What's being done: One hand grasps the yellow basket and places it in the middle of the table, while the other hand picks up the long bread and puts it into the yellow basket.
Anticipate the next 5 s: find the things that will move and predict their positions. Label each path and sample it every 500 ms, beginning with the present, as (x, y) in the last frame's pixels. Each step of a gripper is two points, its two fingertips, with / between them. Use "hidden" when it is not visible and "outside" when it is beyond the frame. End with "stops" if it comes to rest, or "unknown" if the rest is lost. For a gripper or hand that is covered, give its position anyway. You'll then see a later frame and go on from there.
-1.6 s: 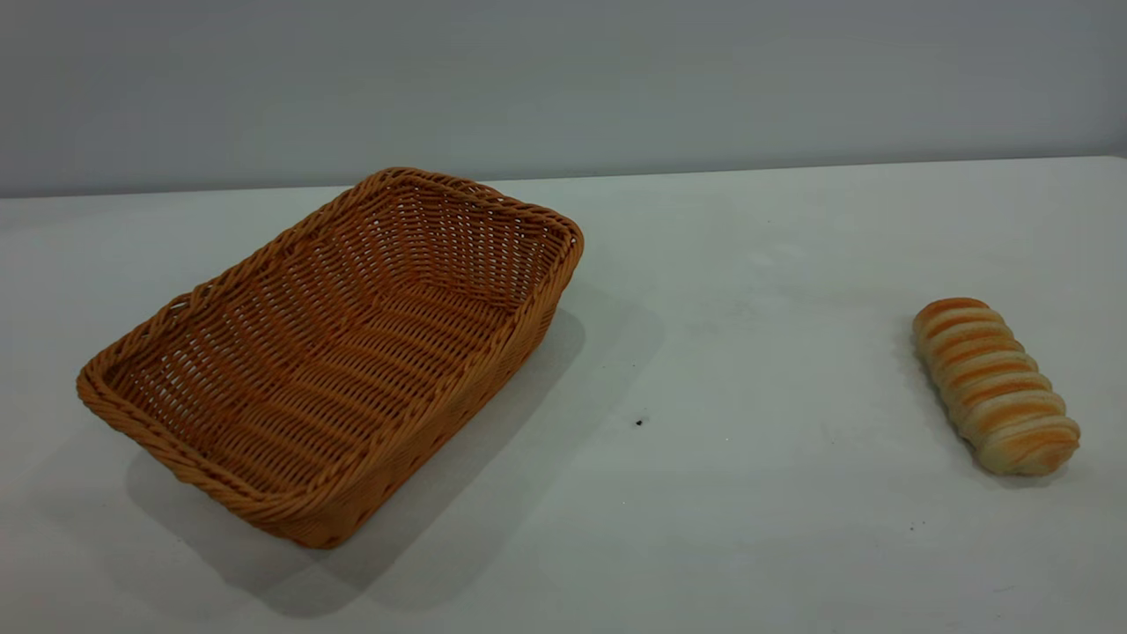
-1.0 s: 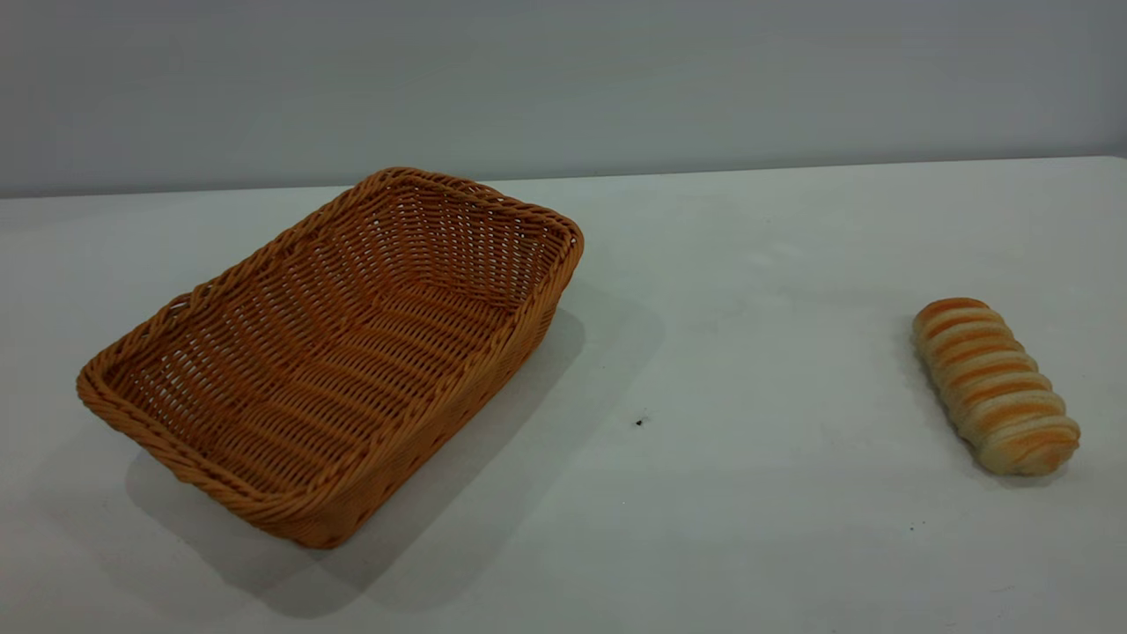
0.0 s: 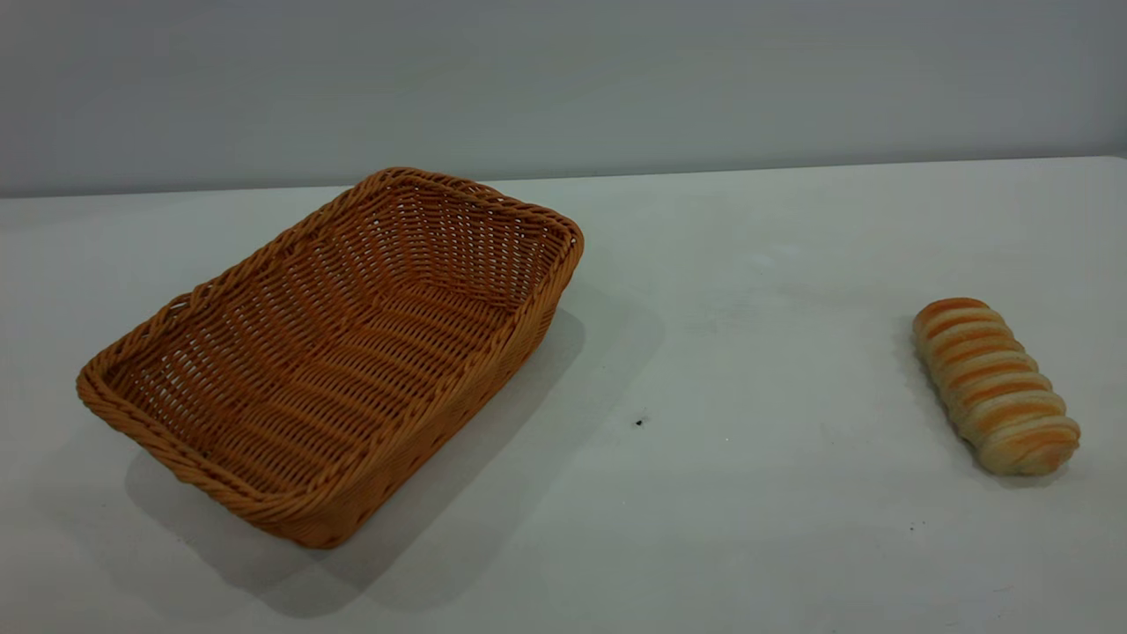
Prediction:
robot's left gripper: outside outside outside outside outside outside/(69, 301) (79, 386)/(174, 355) (129, 427)/(217, 402) (126, 428)/(215, 407) (126, 412)/(217, 394) (104, 420)/(199, 405)

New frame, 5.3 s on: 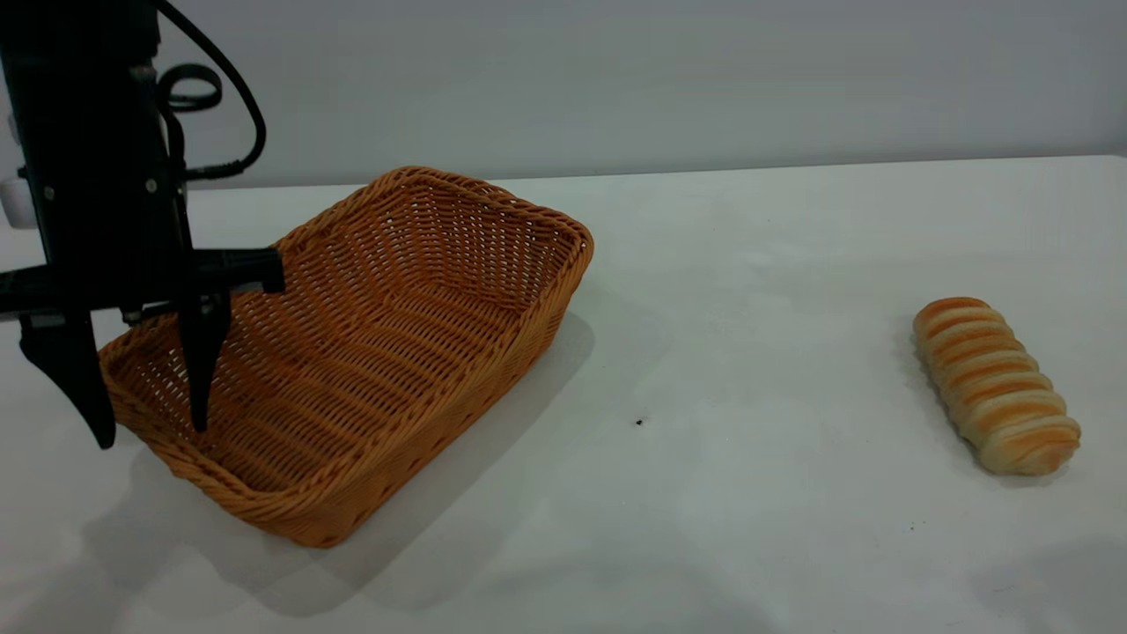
woven wicker basket: (347, 356) (349, 356) (375, 363) (490, 375) (531, 397) (534, 396) (537, 387) stops
robot's left gripper: (105, 433)/(199, 419) (118, 455)/(208, 442) (143, 455)/(199, 447) (247, 392)/(276, 385) (311, 377)/(329, 374) (320, 368)/(337, 365) (291, 368)/(369, 351) (231, 256)/(310, 250) (161, 121)/(249, 114) (129, 69)/(220, 62) (129, 69)/(220, 63)
robot's right gripper: outside outside outside outside outside outside outside outside (1009, 326)/(1104, 301) (938, 300)/(1021, 279) (949, 278)/(997, 268)

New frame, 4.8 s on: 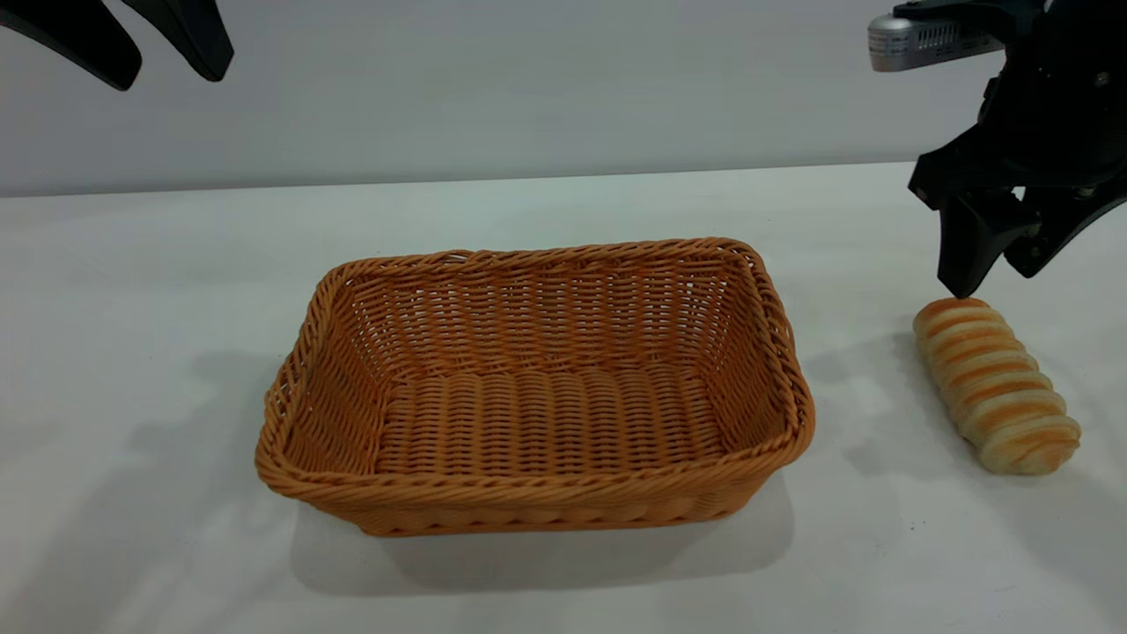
long striped bread: (995, 386) (995, 386) (995, 386) (995, 386) (996, 387) (999, 392) (1002, 395) (1005, 377) (1013, 270) (886, 174) (661, 280)
robot's left gripper: (128, 70)/(220, 64) (129, 69)/(221, 63) (125, 76)/(217, 70) (124, 79)/(216, 73) (119, 87)/(212, 81) (114, 95)/(207, 89) stops
robot's right gripper: (953, 279)/(1015, 261) (934, 341)/(1015, 320) (942, 383)/(1028, 352) (967, 383)/(1053, 355) (948, 370)/(1028, 347) (949, 410)/(1030, 394) (976, 411)/(1017, 402) (1011, 395)/(1018, 394) (1047, 267)/(1053, 266) (882, 171)/(887, 169) (659, 290)/(663, 288)

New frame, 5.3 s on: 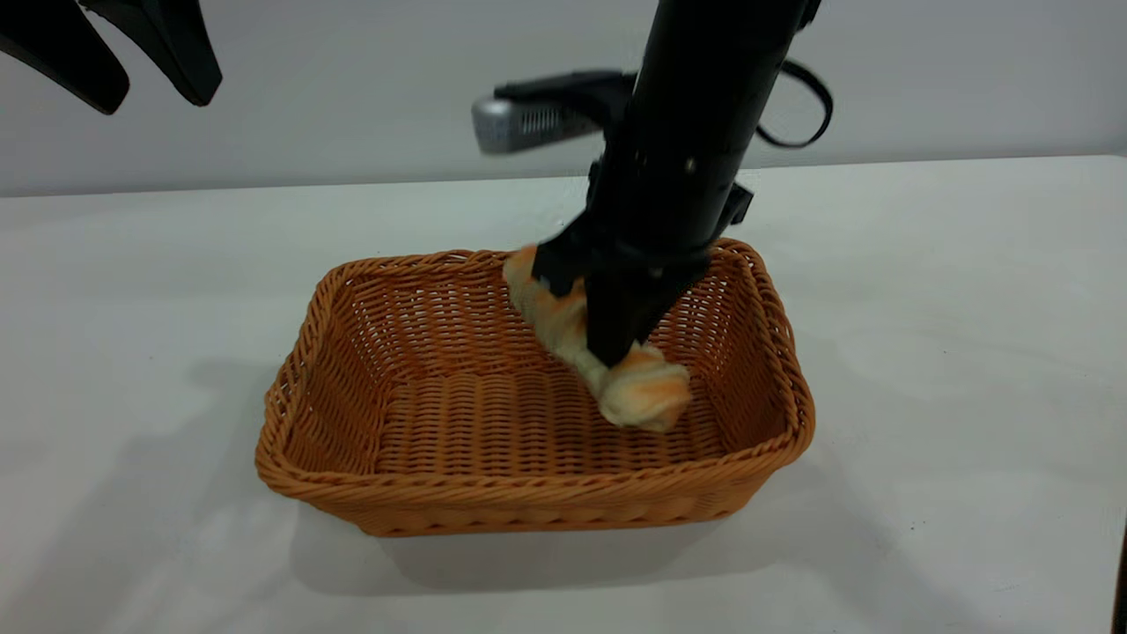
long striped bread: (593, 340) (600, 416) stops
robot's left gripper: (115, 95)/(207, 89) (109, 89)/(200, 88) outside outside outside outside outside outside stops
robot's right gripper: (609, 350)/(615, 346) (576, 366)/(632, 335) (631, 376)/(679, 341) (675, 185)/(727, 153) outside outside outside outside outside outside outside

